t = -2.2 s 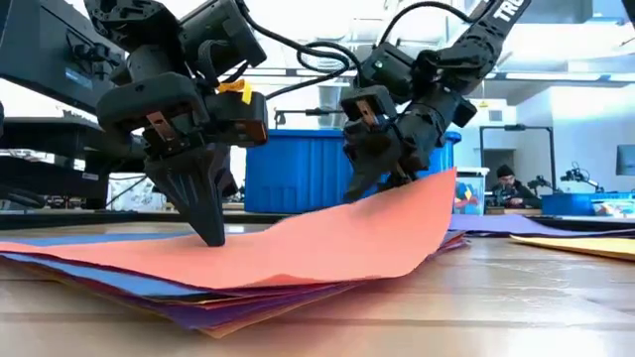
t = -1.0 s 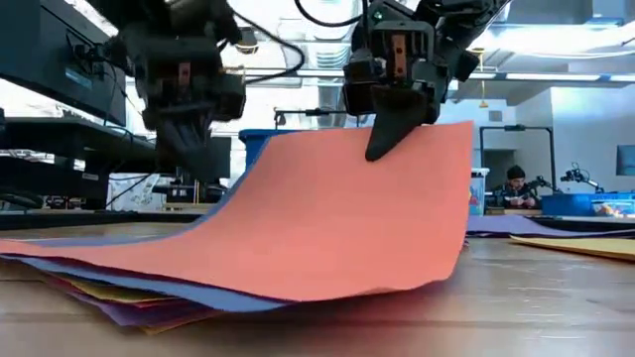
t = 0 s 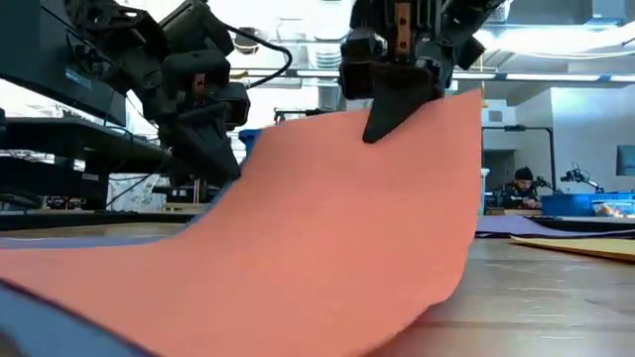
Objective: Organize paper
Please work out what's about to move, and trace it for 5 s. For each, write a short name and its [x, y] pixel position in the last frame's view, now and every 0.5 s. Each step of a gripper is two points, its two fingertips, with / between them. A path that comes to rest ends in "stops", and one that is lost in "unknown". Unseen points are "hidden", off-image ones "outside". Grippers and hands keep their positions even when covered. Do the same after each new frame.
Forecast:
orange paper sheet: [288, 252] [280, 240] [282, 239] [257, 223] [254, 200] [262, 201] [260, 207] [258, 211] [260, 207] [263, 203] [231, 207]
blue paper sheet: [260, 256] [254, 244] [253, 243] [232, 226] [228, 203] [235, 206] [231, 213] [228, 218] [228, 216] [228, 215] [216, 216]
left gripper: [238, 178]/[208, 188] [254, 128]/[208, 146] [248, 126]/[217, 132] [240, 99]/[226, 101] [237, 74]/[225, 78] [233, 85]/[221, 88] [230, 96]/[219, 97] [228, 104]/[218, 104] [232, 102]/[222, 103] [236, 101]/[226, 101] [240, 99]/[228, 101]
right gripper: [365, 141]/[377, 140] [357, 140]/[370, 138] [353, 128]/[376, 133] [374, 104]/[417, 118] [424, 120]/[456, 116] [417, 106]/[453, 108] [416, 91]/[451, 99] [415, 78]/[449, 91] [414, 70]/[448, 92] [413, 63]/[447, 93] [395, 69]/[432, 98]

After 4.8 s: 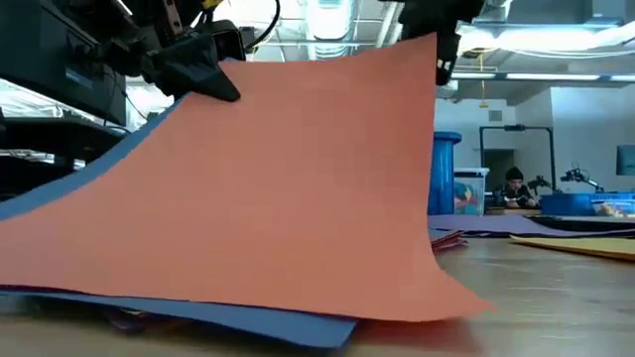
orange paper sheet: [263, 198] [184, 220] [169, 228] [164, 222] [303, 248] [372, 203] [296, 171] [248, 188] hidden hidden hidden
blue paper sheet: [228, 213] [198, 220] [193, 224] [189, 222] [189, 243] [124, 250] [134, 254] [134, 252] [136, 250] [138, 248] [138, 245]
left gripper: [239, 98]/[227, 100] [240, 99]/[228, 101] [241, 100]/[229, 102] [243, 101]/[231, 103] [219, 130]/[203, 131] [149, 159]/[151, 151] [122, 177]/[126, 167] [126, 173]/[130, 164] [134, 170]/[136, 161] [142, 168]/[143, 159] [148, 167]/[148, 158]
right gripper: [405, 48]/[440, 84] [379, 101]/[419, 119] [365, 152]/[405, 149] [317, 155]/[367, 161] [345, 100]/[357, 99] [357, 98]/[367, 96] [314, 113]/[321, 115] [254, 149]/[261, 151] [263, 145]/[275, 149] [271, 141]/[289, 146] [284, 141]/[305, 145]

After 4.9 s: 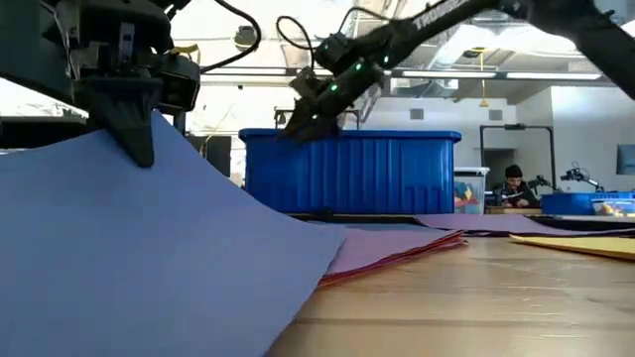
blue paper sheet: [139, 246] [139, 239] [150, 218] [156, 207] [168, 205] [266, 193] [350, 198] [365, 209] [349, 200] [360, 194] [357, 193]
left gripper: [148, 167]/[148, 158] [147, 166]/[147, 157] [148, 161]/[148, 153] [161, 148]/[158, 142] [167, 144]/[163, 139] [158, 164]/[167, 154] [150, 178]/[165, 165] [151, 179]/[162, 167] [154, 180]/[165, 169] stops
right gripper: [278, 138]/[300, 145] [303, 151]/[323, 145] [296, 153]/[336, 145] [260, 132]/[317, 144] [272, 141]/[307, 147] [333, 141]/[341, 138] [374, 169]/[378, 166] [381, 200]/[384, 197] [373, 184]/[377, 181] [384, 168]/[388, 165] [378, 169]/[382, 166]

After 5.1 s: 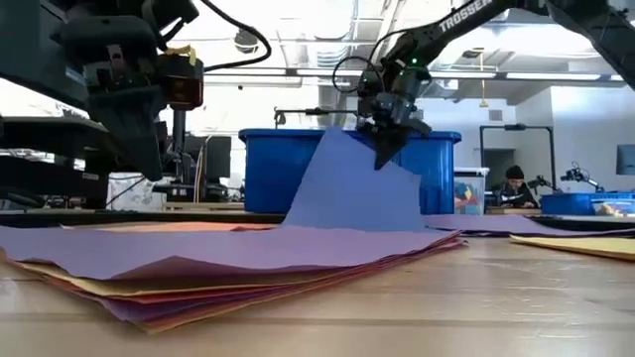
blue paper sheet: [355, 193] [351, 203] [359, 205] [365, 211] [369, 222] stops
left gripper: [157, 180]/[165, 169] [159, 180]/[166, 169] [160, 181]/[166, 169] [161, 181]/[167, 170] [161, 181]/[167, 170] [129, 171]/[145, 167] [105, 129]/[131, 123] [224, 150]/[220, 147] [251, 189]/[247, 186] [277, 229]/[273, 226] [289, 228]/[295, 226]
right gripper: [376, 170]/[380, 167] [368, 189]/[372, 186] [371, 189]/[375, 186] [367, 185]/[373, 181] [354, 175]/[362, 171] [292, 201]/[301, 196] [302, 205]/[308, 200] [359, 54]/[397, 50] outside outside outside

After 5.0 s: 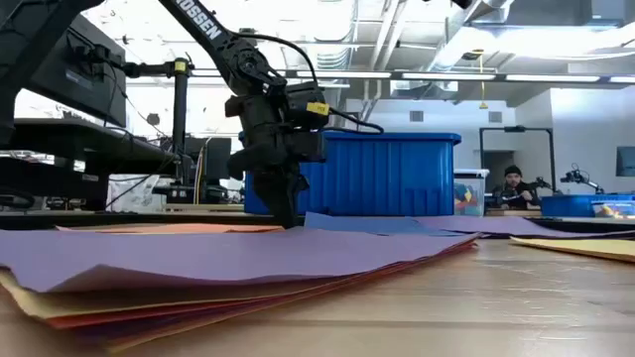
purple paper sheet: [216, 255] [216, 255] [216, 255] [211, 262] [212, 271] [235, 277] [244, 277] [255, 277] [284, 279] [287, 279] [291, 278]
stack of colored paper: [198, 283] [198, 283] [198, 283] [198, 288] [206, 295] [239, 298] [249, 298] [260, 297] [288, 292] stops
left gripper: [289, 228]/[295, 226] [259, 201]/[264, 198] [230, 174]/[232, 170] [231, 212]/[230, 200] [241, 256]/[218, 233] [264, 224]/[161, 200] [292, 133]/[196, 139] [322, 260]/[208, 229] [357, 260]/[226, 243] stops
right gripper: outside outside [394, 77]/[435, 73] outside outside outside [449, 95]/[461, 93] [442, 197]/[460, 211] [461, 228]/[483, 233] [446, 225]/[473, 229] [432, 221]/[463, 224]

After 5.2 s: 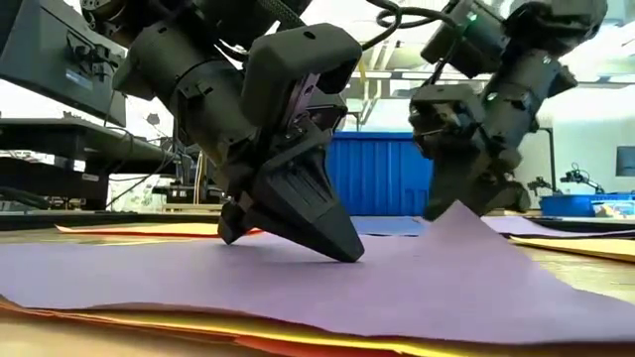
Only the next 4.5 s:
purple paper sheet: [293, 278] [402, 252] [457, 205] [473, 201] [487, 207] [498, 208] [499, 209] [499, 209] [496, 209] [488, 211]
left gripper: [357, 260]/[226, 243] [340, 217]/[228, 206] [270, 132]/[206, 126] [217, 128]/[187, 121] [174, 145]/[175, 136] [169, 124]/[174, 117] [169, 122]/[174, 116] [169, 121]/[174, 114] [169, 120]/[174, 114] [191, 114]/[189, 108]
right gripper: [427, 219]/[458, 222] [466, 187]/[473, 183] [471, 142]/[476, 139] [475, 154]/[478, 151] [487, 168]/[490, 165] [490, 168]/[494, 166] [494, 170]/[497, 167] [497, 172]/[500, 168] [497, 173]/[499, 169] [494, 178]/[508, 175]

